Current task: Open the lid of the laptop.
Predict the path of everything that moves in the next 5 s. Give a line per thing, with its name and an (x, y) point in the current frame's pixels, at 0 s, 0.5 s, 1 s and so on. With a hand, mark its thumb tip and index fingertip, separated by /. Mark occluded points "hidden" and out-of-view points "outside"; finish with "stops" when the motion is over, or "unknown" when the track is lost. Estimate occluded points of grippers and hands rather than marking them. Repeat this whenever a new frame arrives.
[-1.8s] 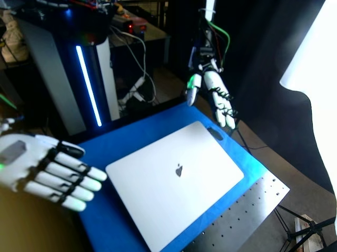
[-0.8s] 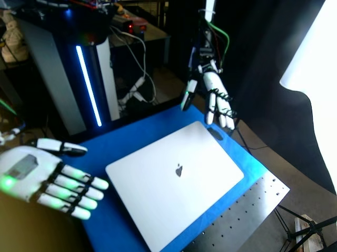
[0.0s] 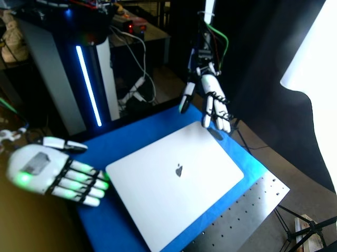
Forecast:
left robot hand: (87, 148)/(109, 178) (91, 143)/(110, 171) (94, 143)/(114, 168) (97, 142)/(117, 165) (100, 142)/(121, 161) (101, 142)/(122, 161) (101, 142)/(122, 161) (102, 142)/(123, 160) (104, 141)/(124, 159) stops
right robot hand: (181, 112)/(205, 127) (180, 113)/(204, 128) (180, 114)/(204, 128) (179, 114)/(203, 129) (179, 115)/(203, 130) (178, 122)/(203, 140) (178, 130)/(203, 151) (184, 131)/(211, 154) (195, 130)/(230, 154) (197, 131)/(233, 155) (196, 131)/(231, 156)

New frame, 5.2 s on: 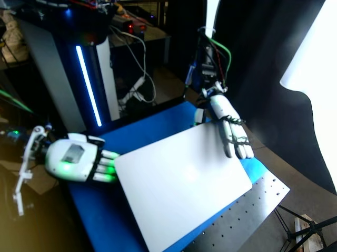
silver laptop: (181, 181) (181, 181) (182, 182) (183, 182) (183, 182) (186, 182) (191, 187) (195, 193) stops
left robot hand: (105, 141)/(127, 159) (109, 141)/(132, 158) (114, 142)/(138, 157) (115, 143)/(141, 157) (115, 144)/(143, 157) (115, 144)/(145, 157) (116, 145)/(150, 159) (117, 144)/(151, 158) (119, 141)/(153, 157) (121, 140)/(155, 155) (122, 136)/(157, 150)
right robot hand: (195, 132)/(230, 157) (195, 133)/(229, 157) (194, 134)/(228, 157) (194, 134)/(227, 158) (195, 133)/(228, 158) (204, 132)/(250, 158) (223, 143)/(295, 173) (245, 169)/(333, 205) (258, 188)/(336, 214) (261, 185)/(336, 202) (254, 163)/(336, 177)

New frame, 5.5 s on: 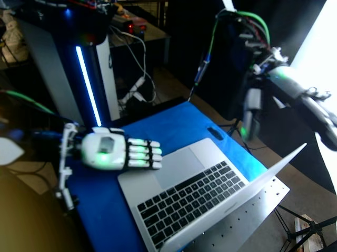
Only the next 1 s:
left robot hand: (124, 131)/(160, 145) (117, 116)/(149, 141) (70, 120)/(61, 158)
right robot hand: (246, 140)/(336, 149) (210, 115)/(293, 131) (185, 97)/(246, 123)

